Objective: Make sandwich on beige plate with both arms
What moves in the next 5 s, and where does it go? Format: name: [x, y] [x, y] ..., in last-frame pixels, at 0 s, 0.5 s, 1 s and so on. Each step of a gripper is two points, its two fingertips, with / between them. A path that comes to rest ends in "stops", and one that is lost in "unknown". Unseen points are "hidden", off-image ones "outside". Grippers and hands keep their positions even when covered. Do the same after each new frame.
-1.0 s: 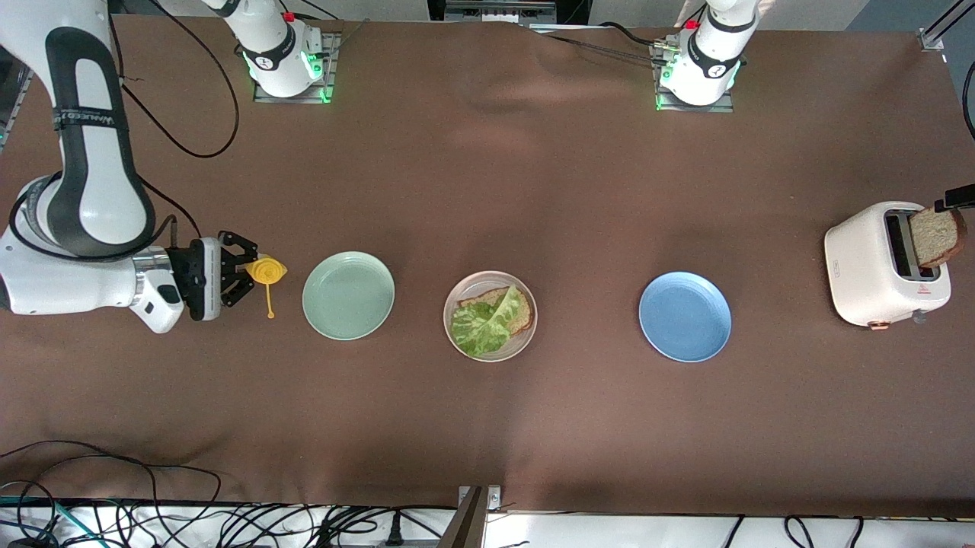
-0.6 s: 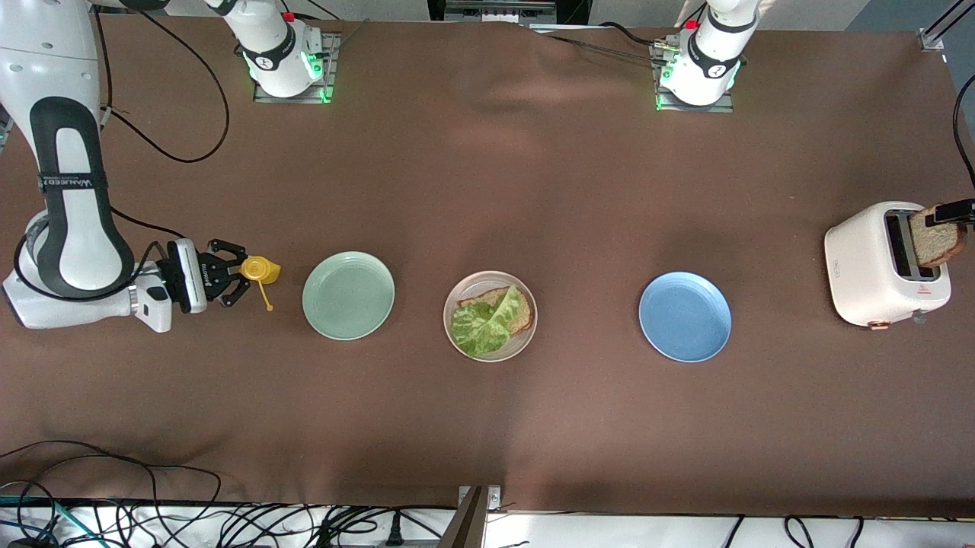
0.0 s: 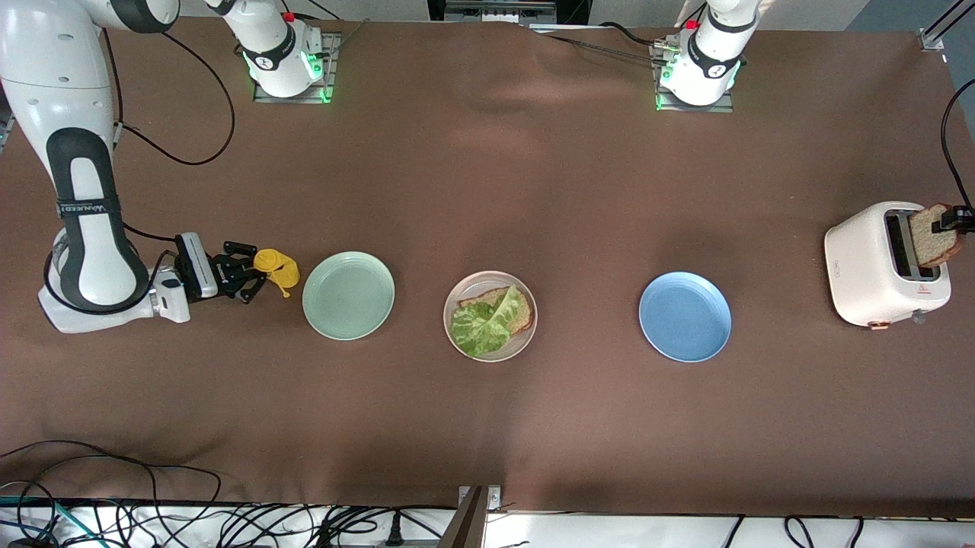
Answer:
slice of bread: [929, 237] [927, 232] [905, 231] [832, 249] [738, 266] [646, 285] [571, 299] [516, 304] [493, 305] [483, 309] [481, 314]
robot's left gripper: [935, 228]/[951, 229] [945, 221]/[950, 222] [936, 215]/[939, 215] [856, 239]/[858, 239] [756, 254]/[758, 255] [655, 277]/[657, 278] [579, 285]/[582, 286] [523, 294]/[526, 294] [502, 297]/[505, 297] [493, 298]/[495, 298] [491, 307]/[493, 307]
robot's right gripper: [281, 264]/[280, 261] [281, 273]/[274, 255] [246, 286]/[234, 248] [183, 285]/[181, 240] [151, 285]/[171, 240] [130, 288]/[170, 250] [98, 255]/[153, 235] [85, 205]/[144, 200] [84, 181]/[142, 178] [75, 190]/[135, 188] [64, 193]/[125, 191]

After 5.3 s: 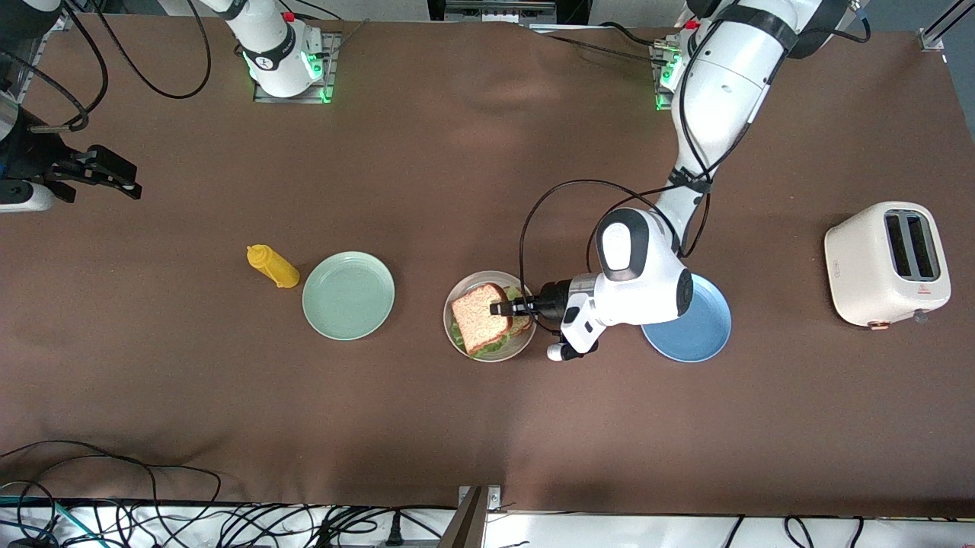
robot's left gripper: [491, 309]/[496, 308] [497, 321]/[520, 313] [527, 335]/[552, 323] [605, 314]/[641, 309] [711, 289]/[751, 283] [764, 241]/[815, 236] [813, 194]/[870, 193] [796, 174]/[854, 177] [784, 172]/[841, 176] stops
robot's right gripper: [74, 197]/[135, 194] [70, 197]/[131, 195] [68, 197]/[129, 195] [62, 196]/[123, 195] stops

